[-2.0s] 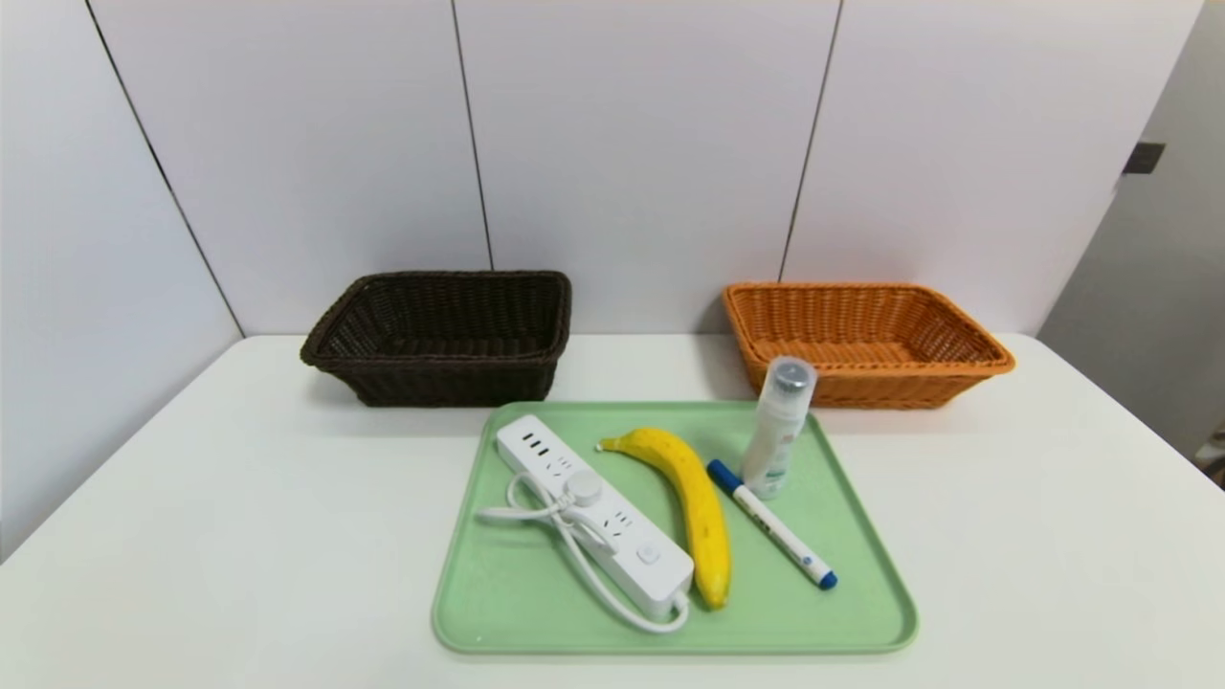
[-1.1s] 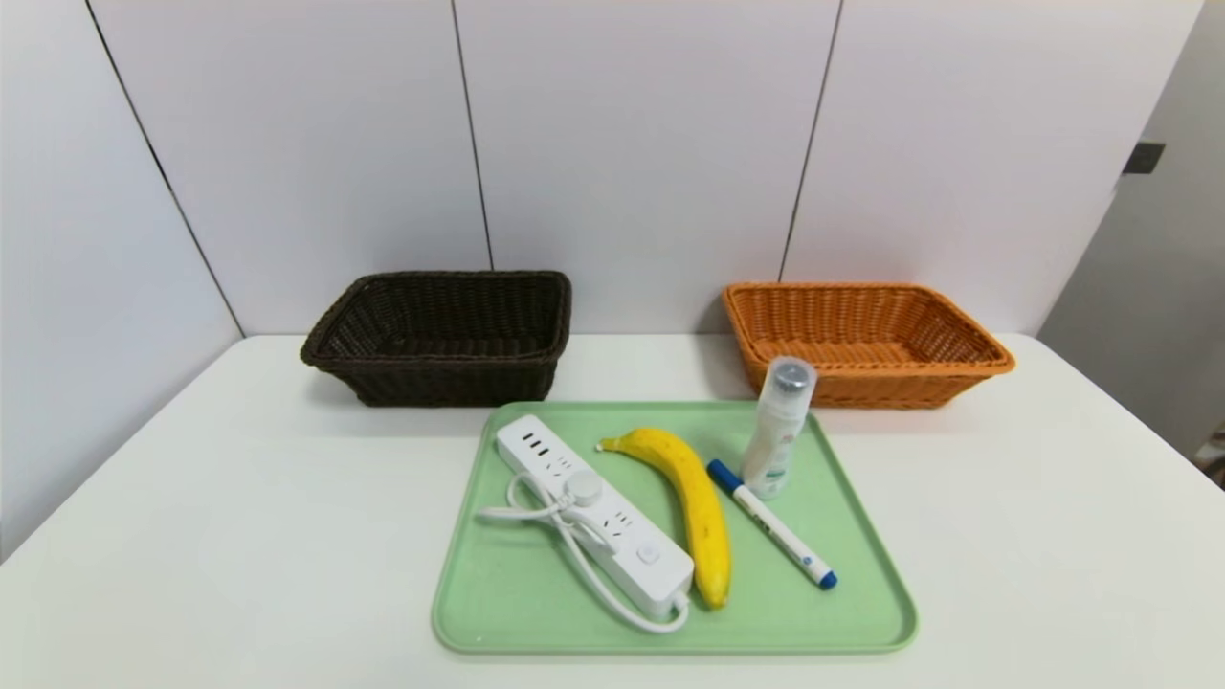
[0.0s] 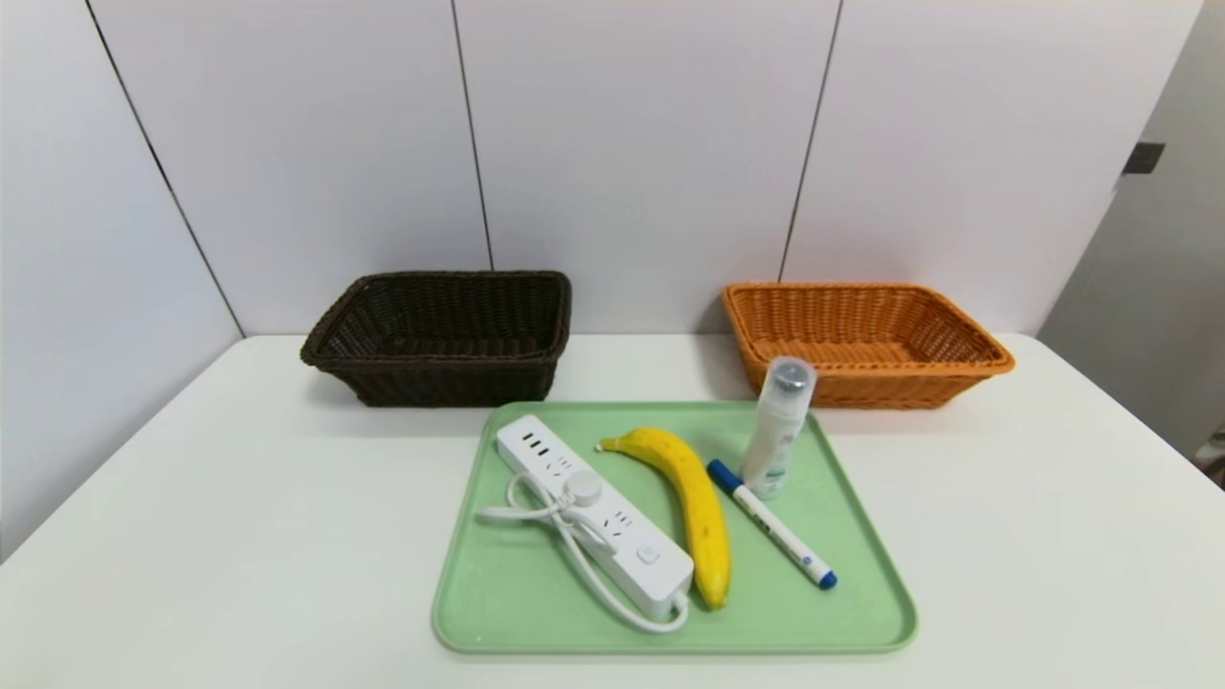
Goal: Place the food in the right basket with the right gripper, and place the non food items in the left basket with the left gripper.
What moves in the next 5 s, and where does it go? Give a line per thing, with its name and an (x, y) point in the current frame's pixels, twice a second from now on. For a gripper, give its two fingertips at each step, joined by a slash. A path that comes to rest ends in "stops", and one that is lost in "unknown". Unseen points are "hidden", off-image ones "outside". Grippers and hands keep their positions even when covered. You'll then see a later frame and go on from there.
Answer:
robot's left gripper: outside outside/(108, 529) (62, 445)/(185, 444) (190, 409)/(303, 413) (345, 396)/(454, 390) (442, 430)/(556, 424) (489, 447)/(606, 428) (513, 486)/(623, 472) (517, 494)/(625, 481) (526, 505)/(638, 485) (532, 514)/(644, 487)
robot's right gripper: outside outside outside (1150, 450)/outside (1079, 384)/(1158, 364) (1014, 395)/(1092, 377) (999, 434)/(1078, 413) (982, 441)/(1062, 419) (979, 448)/(1057, 425) stops

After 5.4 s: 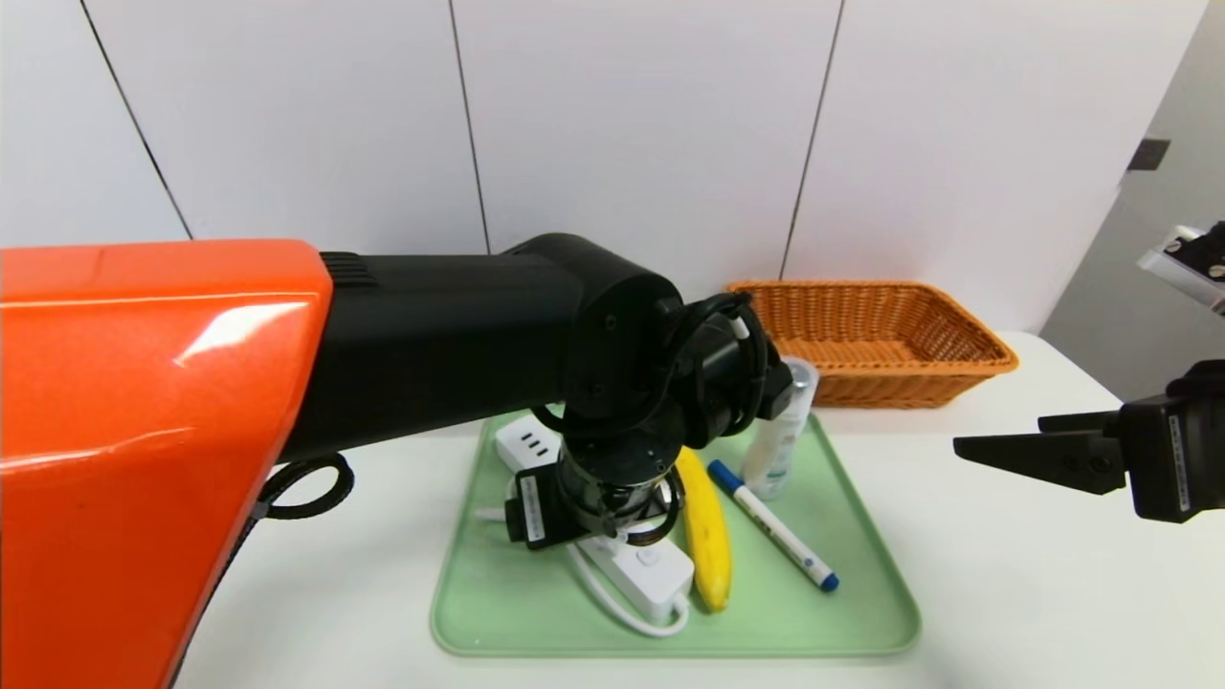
robot's left gripper: (537, 527)/(644, 499) (540, 532)/(645, 504) (543, 533)/(647, 506) (543, 537)/(646, 512) (540, 531)/(639, 506) (542, 517)/(637, 491) (537, 505)/(629, 478) (536, 494)/(626, 468) (533, 493)/(622, 467) (542, 494)/(613, 474) (551, 492)/(603, 477)
robot's right gripper: (964, 451)/(1042, 428) (948, 457)/(1024, 432) (942, 462)/(1018, 434) (941, 463)/(1016, 434) (942, 465)/(1017, 436) (944, 468)/(1019, 438) (944, 478)/(1019, 448) stops

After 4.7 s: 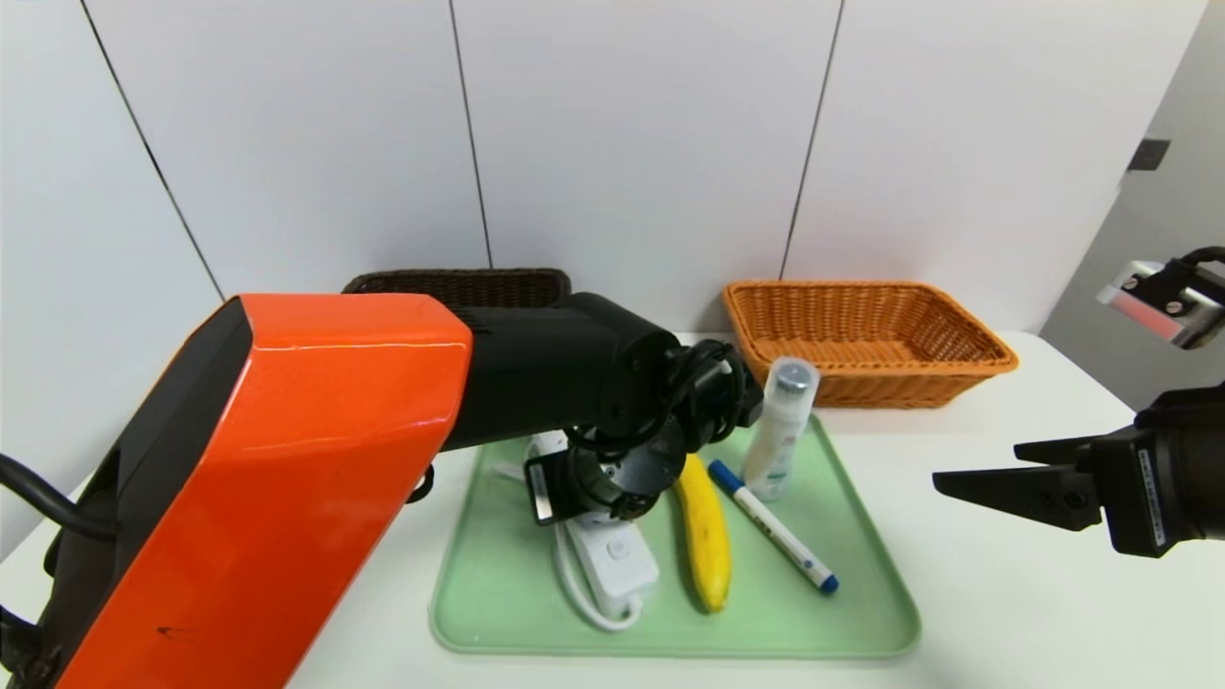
white power strip: (584, 503) (578, 505) (567, 503) (559, 498) (561, 487) (564, 463) (549, 417) (476, 333) (431, 287) (399, 271) (370, 263)
robot's left gripper: (549, 492)/(605, 477) (547, 492)/(600, 478) (540, 485)/(588, 473) (533, 482)/(582, 470) (531, 468)/(584, 456) (531, 446)/(592, 436) (515, 381)/(580, 375) (445, 300)/(501, 293) (414, 261)/(463, 248) (374, 248)/(423, 246) (360, 238)/(404, 256)
robot's right gripper: (943, 486)/(1018, 454) (944, 485)/(1018, 454) (943, 489)/(1018, 458) (943, 489)/(1018, 457) (945, 489)/(1020, 458) (948, 486)/(1024, 457) (947, 482)/(1023, 453) (953, 483)/(1029, 454) (956, 486)/(1033, 457) (968, 484)/(1046, 455) (980, 489)/(1059, 461)

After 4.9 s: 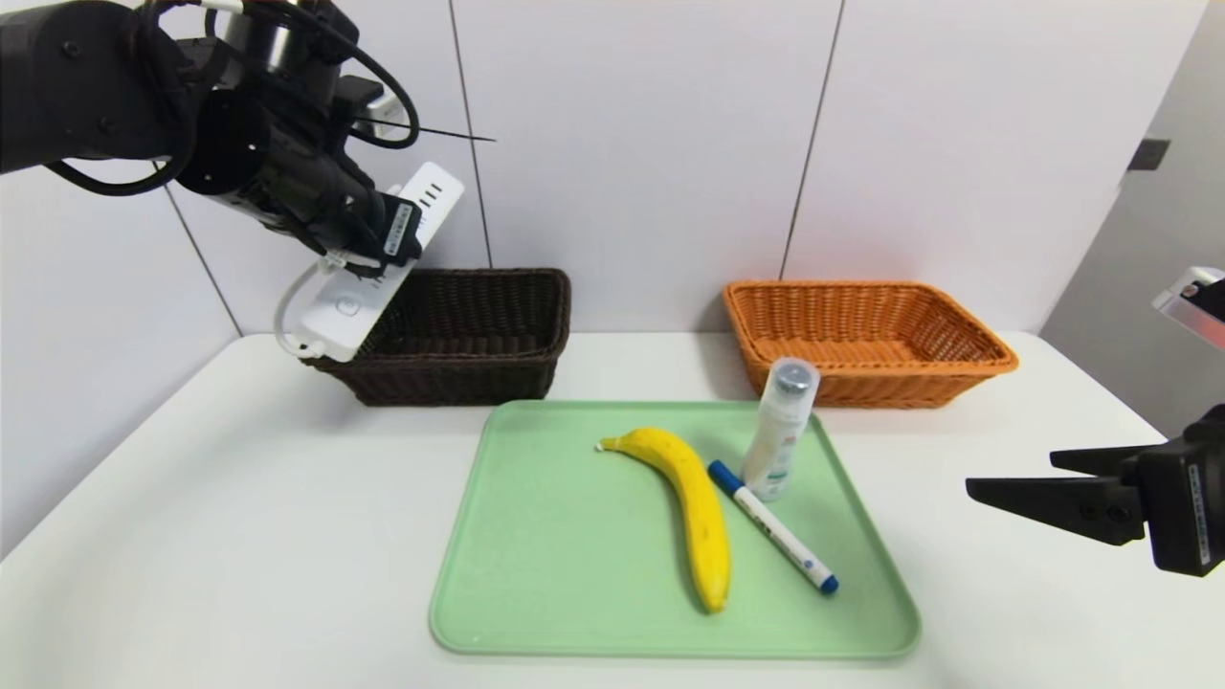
white power strip: (375, 262) (360, 264) (390, 260) (414, 286) (437, 312) (456, 333) stops
robot's left gripper: (365, 237)/(411, 250) (362, 236)/(395, 268) (391, 242)/(408, 281) (435, 254)/(450, 289) (446, 280)/(459, 313) (437, 266)/(463, 317) (384, 214)/(441, 261) (309, 212)/(398, 225) (256, 304)/(367, 281) (232, 460)/(355, 460) (205, 491)/(331, 497)
robot's right gripper: (976, 491)/(1054, 462) (983, 488)/(1062, 461) (982, 488)/(1062, 461) (979, 495)/(1059, 468) (977, 503)/(1057, 475) (979, 509)/(1059, 481) (989, 507)/(1069, 479) (998, 503)/(1078, 476) (997, 499)/(1077, 472) (969, 472)/(1040, 435) (844, 440)/(917, 392)

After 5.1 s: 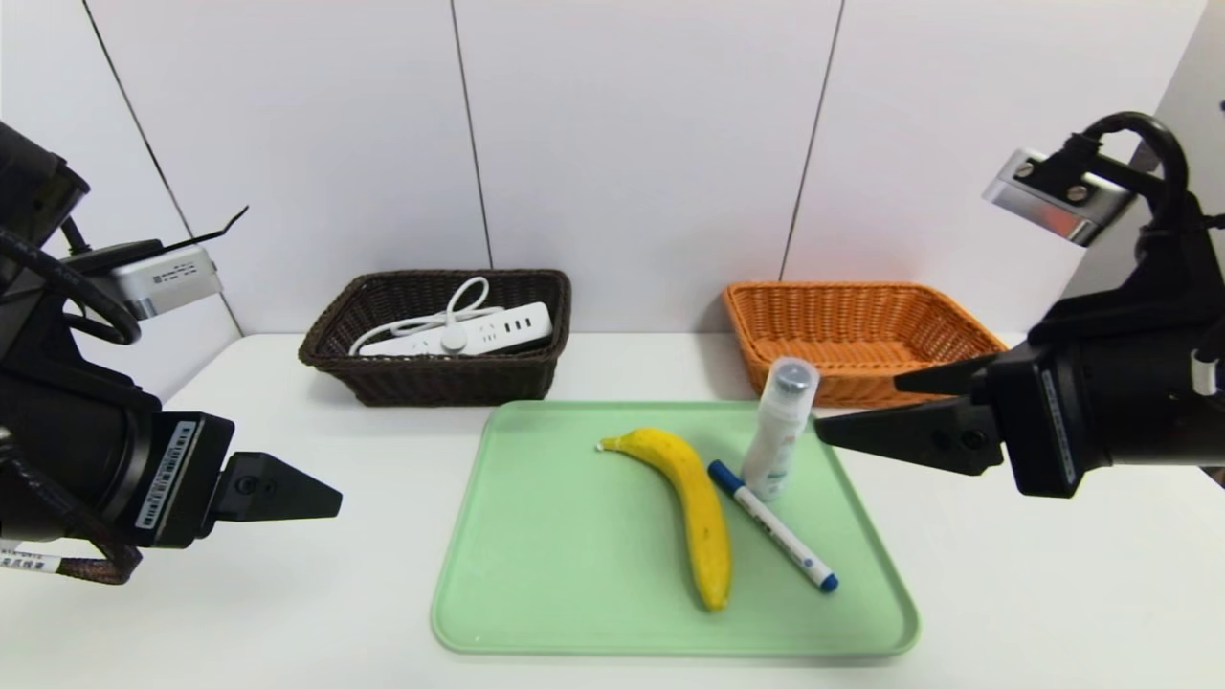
yellow banana: (691, 500) (691, 500) (691, 500) (691, 500) (691, 500) (691, 500) (691, 500) (691, 500) (686, 501) (672, 510) (675, 479)
robot's right gripper: (826, 433)/(901, 386) (718, 419)/(816, 384) (663, 490)/(768, 448) (649, 544)/(751, 495) (646, 562)/(745, 511) (631, 551)/(729, 509) (640, 535)/(735, 496) (631, 525)/(724, 490) (650, 522)/(716, 498) (672, 514)/(694, 506) (670, 491)/(693, 484)

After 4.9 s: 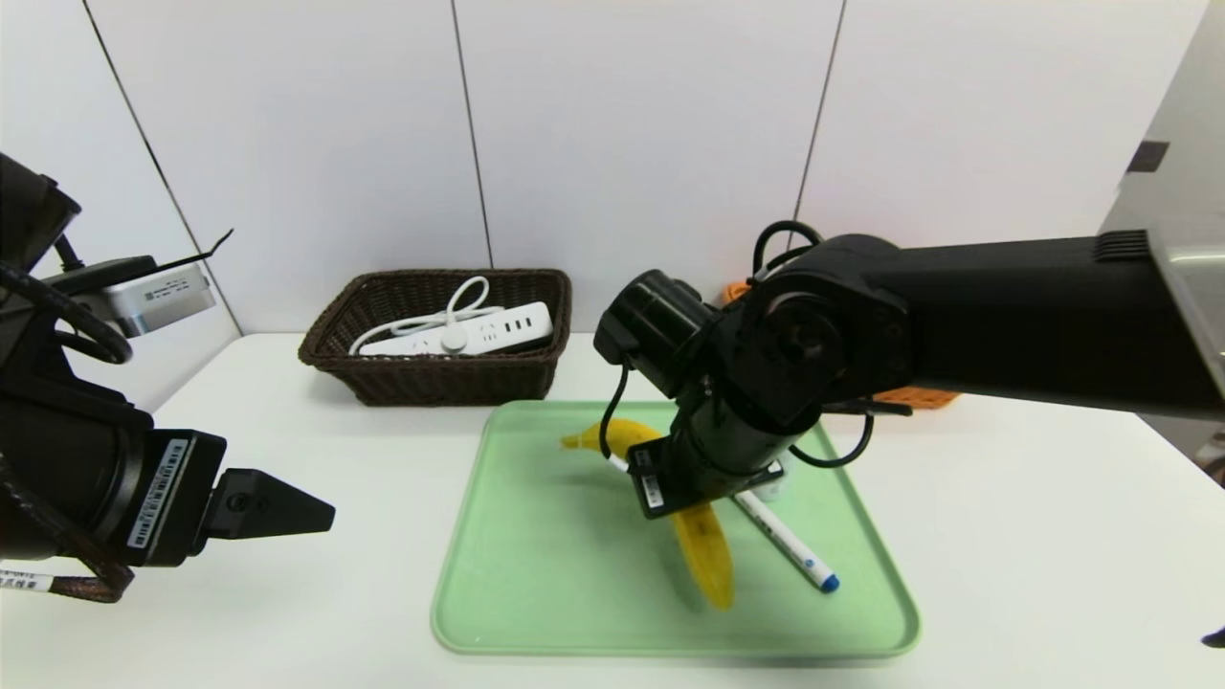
yellow banana: (674, 496) (685, 374) (819, 249) (973, 264) (990, 234) (935, 249) (905, 266) (874, 304) (856, 346) (854, 356) (854, 356)
robot's left gripper: (199, 504)/(325, 512) (187, 502)/(314, 509) (186, 496)/(312, 503) (197, 484)/(321, 490) (211, 472)/(333, 476) (224, 470)/(344, 476) (230, 472)/(350, 479) (229, 472)/(350, 478) (225, 471)/(346, 477) (214, 469)/(335, 474) (205, 465)/(326, 471)
robot's right gripper: (671, 498)/(694, 490) (679, 387)/(707, 381) (813, 260)/(842, 262) (972, 276)/(1000, 269) (989, 249)/(1010, 232) (936, 261)/(949, 242) (909, 268)/(919, 248) (892, 296)/(908, 258) (887, 308)/(914, 246) (899, 295)/(943, 222) (930, 265)/(1015, 204)

